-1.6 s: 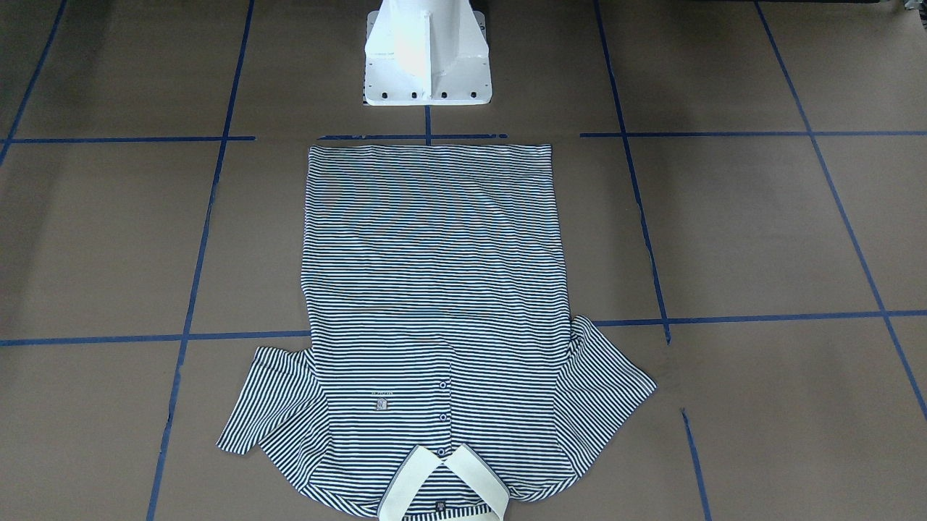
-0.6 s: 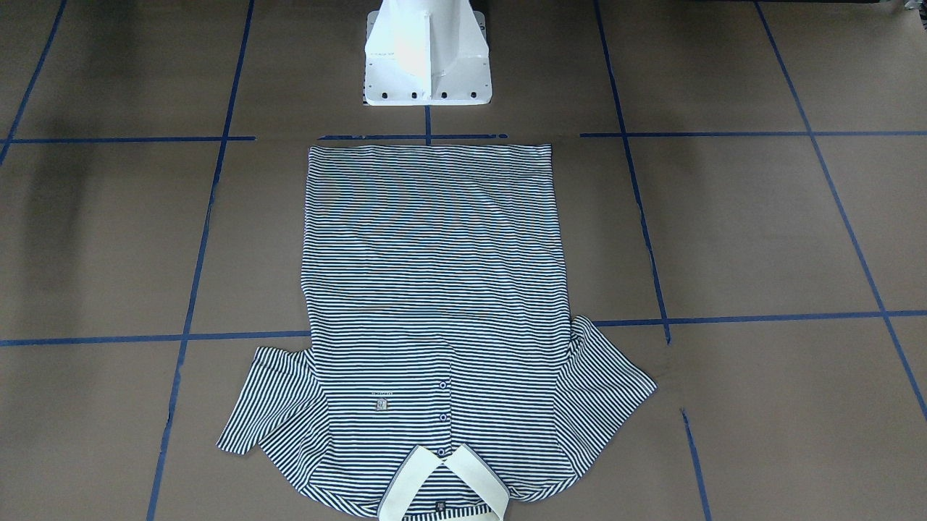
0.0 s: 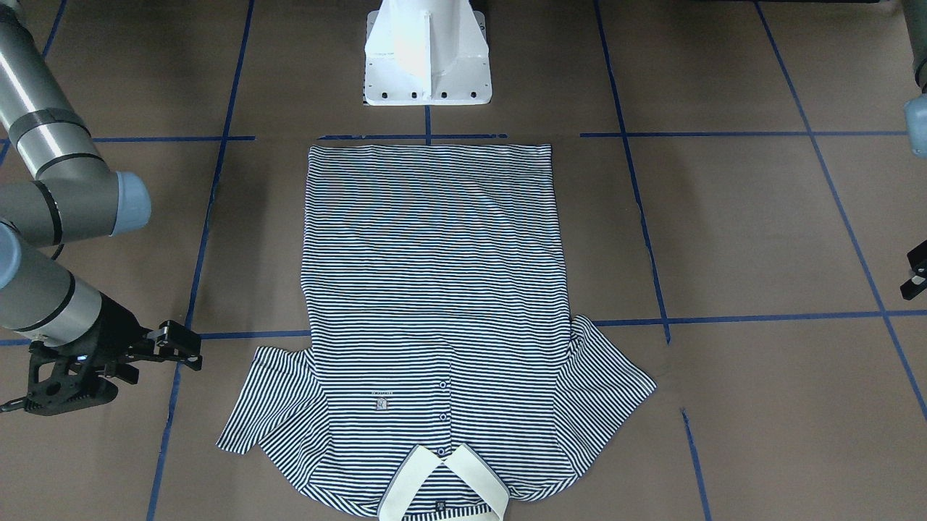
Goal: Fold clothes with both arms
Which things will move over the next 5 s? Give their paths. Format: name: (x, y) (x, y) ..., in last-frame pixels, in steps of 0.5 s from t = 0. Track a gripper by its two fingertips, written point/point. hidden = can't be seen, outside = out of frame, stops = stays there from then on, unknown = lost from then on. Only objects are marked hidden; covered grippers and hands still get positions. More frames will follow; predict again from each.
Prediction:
robot's left gripper: outside/(909, 295) outside/(898, 302) outside/(885, 306) outside/(858, 312) stops
robot's right gripper: (195, 367)/(136, 381) (213, 368)/(155, 381) (215, 386)/(155, 398) (235, 425)/(173, 435) (246, 425)/(192, 435) (253, 430)/(202, 439) (249, 433)/(205, 440) (237, 438)/(228, 440) (248, 437)/(248, 437) (301, 414)/(301, 414) (376, 410)/(376, 410)

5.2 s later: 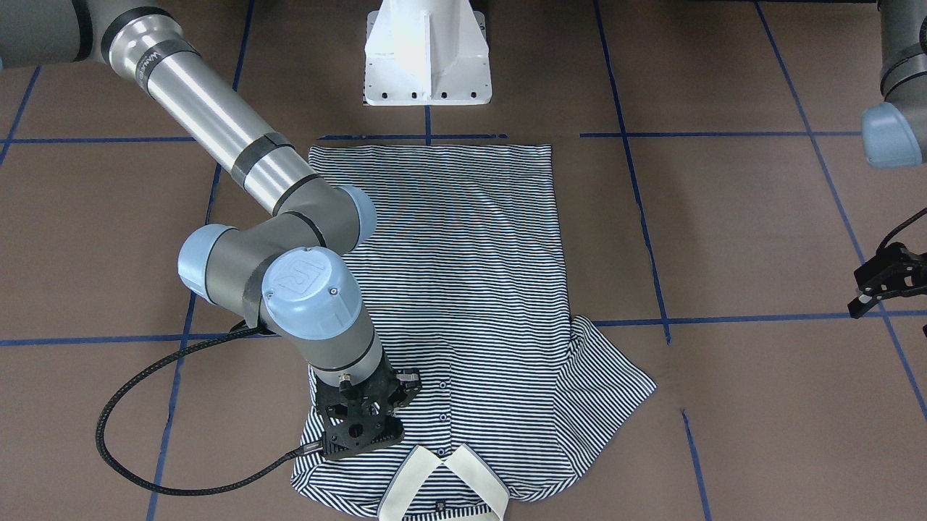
robot's left gripper: (926, 336)/(855, 314) (909, 340)/(840, 319) (782, 344)/(722, 340) (698, 371)/(645, 378) (676, 382)/(625, 389) (669, 380)/(620, 386) (659, 383)/(623, 387) (636, 387)/(635, 387) (599, 379)/(599, 379) (521, 387)/(521, 388) (501, 398)/(498, 398)
robot's right gripper: (388, 418)/(382, 419) (415, 411)/(361, 425) (385, 375)/(320, 384) (304, 298)/(236, 300) (284, 285)/(218, 287) (284, 286)/(218, 287) (284, 286)/(217, 288) (282, 289)/(215, 290) (277, 291)/(211, 293) (271, 294)/(206, 297) (269, 295)/(204, 297)

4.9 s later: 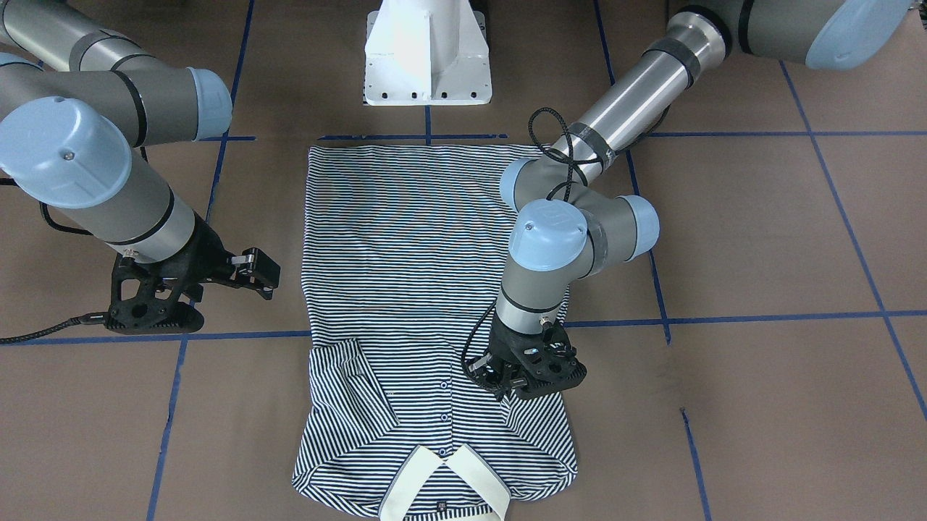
robot's left gripper: (501, 396)/(498, 397) (514, 389)/(469, 398) (555, 326)/(503, 329) (608, 240)/(555, 235) (610, 220)/(556, 211) (607, 218)/(553, 209) (606, 218)/(552, 209) (605, 218)/(551, 209) (597, 214)/(547, 213) (584, 180)/(541, 188) (565, 153)/(527, 166)
robot's right gripper: (269, 295)/(204, 297) (267, 294)/(202, 296) (273, 243)/(215, 245) (320, 179)/(273, 177) (337, 160)/(292, 157) (335, 161)/(291, 157) (329, 160)/(302, 157) (318, 156)/(317, 156) (321, 146)/(320, 146) stops

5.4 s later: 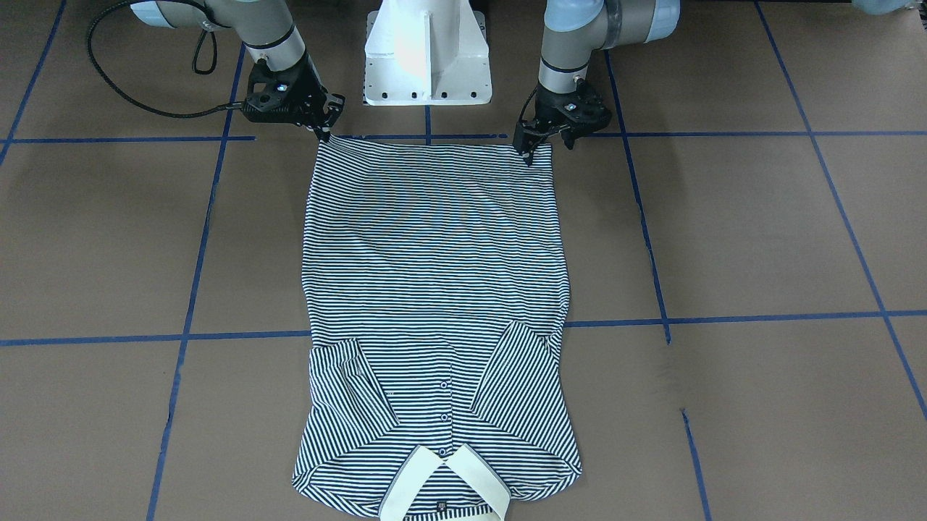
striped polo shirt: (435, 336) (435, 336) (435, 335) (437, 333) (437, 321) (435, 289) (433, 259) (434, 258) (436, 271) (437, 290) (437, 299)
robot's left gripper: (566, 150)/(528, 164) (566, 150)/(529, 165) (563, 151)/(530, 164) (554, 153)/(533, 161) (543, 151)/(542, 151) (536, 128)/(535, 129) (525, 71)/(524, 71) (521, 60)/(519, 60) (557, 168)/(556, 168) (554, 186)/(553, 187) (564, 220)/(563, 220)
robot's right gripper: (327, 140)/(326, 140) (327, 140)/(326, 140) (327, 140)/(326, 140) (327, 140)/(326, 140) (326, 139)/(325, 139) (307, 122)/(307, 122) (306, 69)/(305, 69) (306, 72)/(305, 72) (298, 204)/(297, 204) (302, 220)/(301, 220) (296, 246)/(295, 246)

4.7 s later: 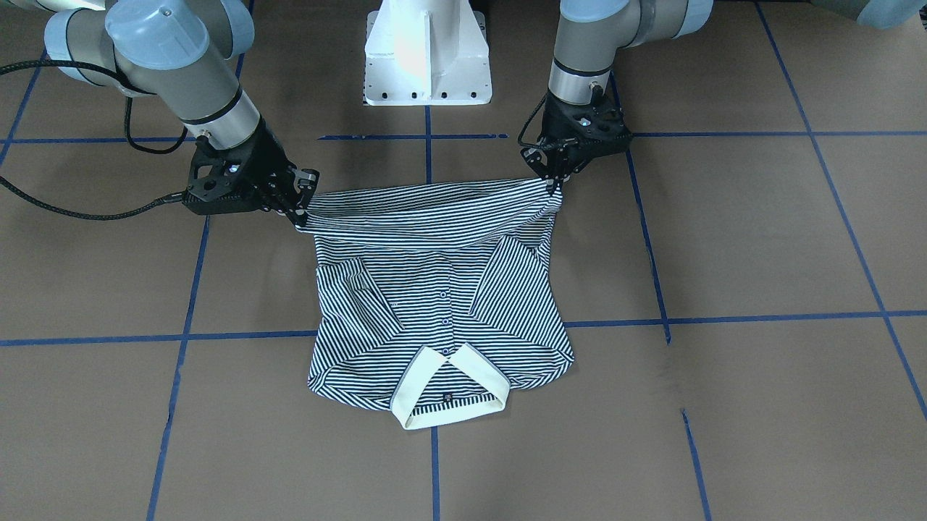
robot's left gripper: (553, 195)/(552, 195) (573, 229)/(572, 230) (585, 259)/(584, 259) (582, 286)/(581, 287) (594, 322)/(592, 323) (588, 334)/(587, 334) (586, 335)/(584, 336) (597, 330)/(567, 339) (595, 308)/(543, 320) (593, 287)/(540, 296) (590, 277)/(535, 285)
robot's right gripper: (303, 224)/(302, 225) (294, 260)/(293, 260) (284, 314)/(283, 314) (281, 344)/(280, 344) (290, 359)/(289, 359) (296, 373)/(295, 373) (296, 377)/(294, 377) (311, 375)/(280, 375) (322, 350)/(268, 351) (323, 285)/(275, 282) (340, 250)/(292, 245)

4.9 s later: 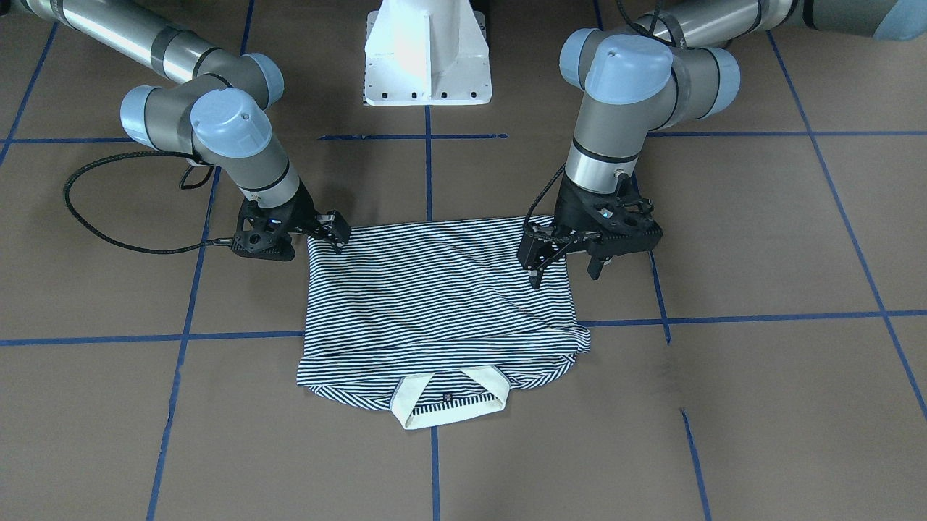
striped polo shirt: (439, 314) (439, 314) (429, 304) (395, 271) (363, 237) (341, 207) stops
robot's left gripper: (590, 278)/(536, 286) (590, 270)/(535, 278) (590, 267)/(534, 274) (587, 263)/(532, 270) (582, 245)/(526, 251) (565, 228)/(508, 231) (519, 178)/(473, 189) (495, 146)/(459, 164) (492, 151)/(459, 169) (491, 156)/(460, 172) (475, 164)/(470, 166)
robot's right gripper: (339, 252)/(291, 247) (343, 240)/(298, 237) (328, 239)/(318, 238) (309, 219)/(307, 219) (271, 141)/(269, 141) (273, 95)/(270, 95) (296, 108)/(259, 105) (297, 128)/(249, 124) stops

